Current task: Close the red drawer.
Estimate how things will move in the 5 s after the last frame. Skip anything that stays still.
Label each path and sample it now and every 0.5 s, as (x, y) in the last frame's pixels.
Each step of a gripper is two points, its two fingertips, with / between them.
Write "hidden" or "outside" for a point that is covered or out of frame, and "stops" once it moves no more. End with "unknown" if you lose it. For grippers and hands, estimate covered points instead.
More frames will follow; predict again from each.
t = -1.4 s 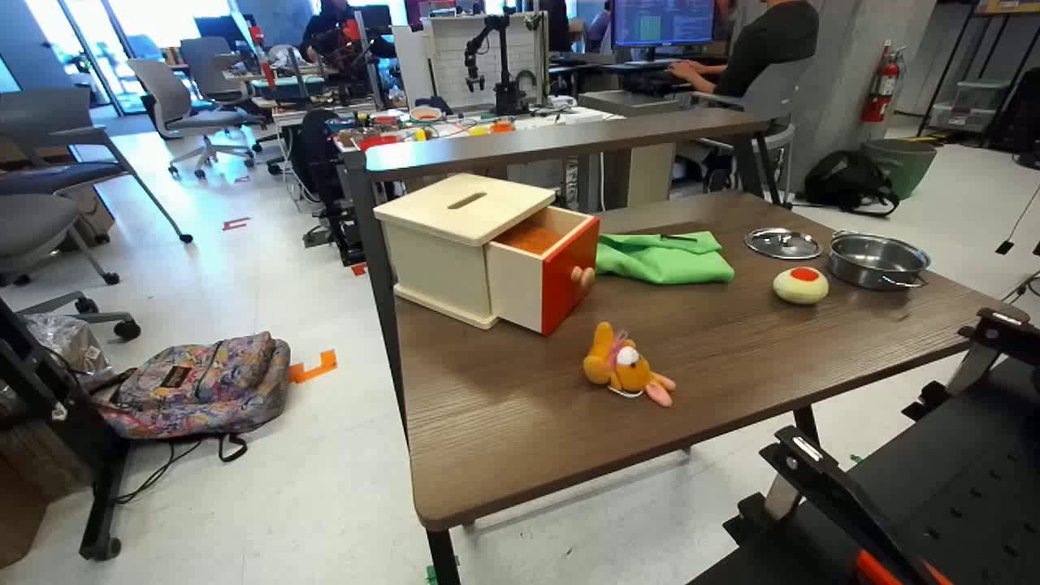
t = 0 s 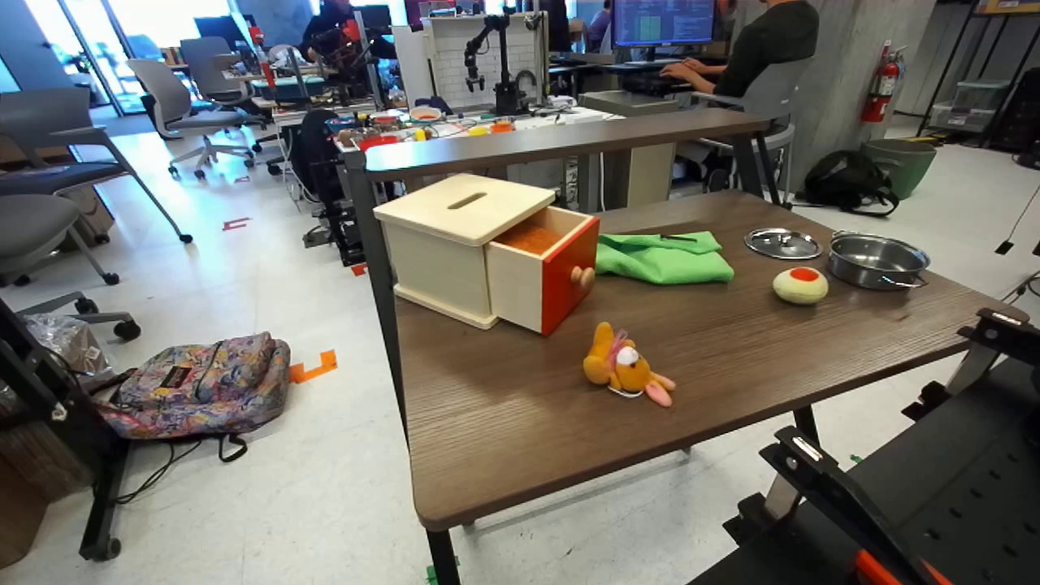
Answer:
gripper: outside outside (883, 6)/(872, 42) (754, 154)/(730, 186) (695, 236)/(667, 271) (665, 263)/(640, 304) (633, 269)/(608, 312) (612, 279)/(598, 301) (602, 270)/(589, 288) (600, 255)/(574, 293) (592, 271)/(574, 297)

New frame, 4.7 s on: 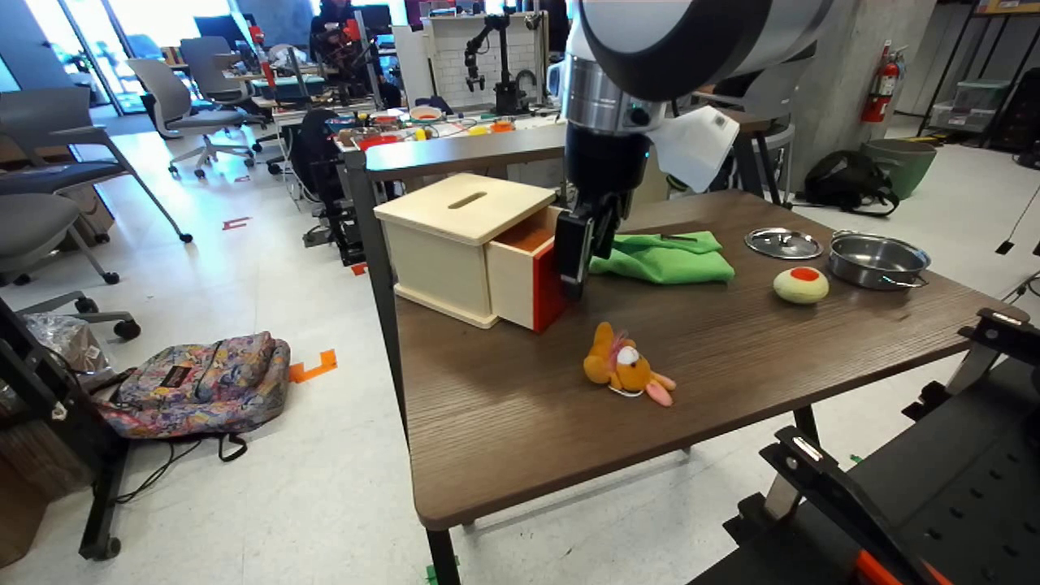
red-fronted wooden drawer: (515, 260) (513, 258) (512, 255) (510, 254) (507, 254) (501, 252) (488, 250) (475, 249) stops
gripper: (599, 256)/(572, 294) (586, 280)/(574, 299) (576, 295)/(576, 295) (575, 294)/(575, 294) (572, 291)/(572, 291) (567, 288)/(567, 288) (548, 282)/(548, 282) (530, 280)/(530, 280) (533, 272)/(526, 279) (552, 250)/(524, 277) (571, 224)/(537, 258)

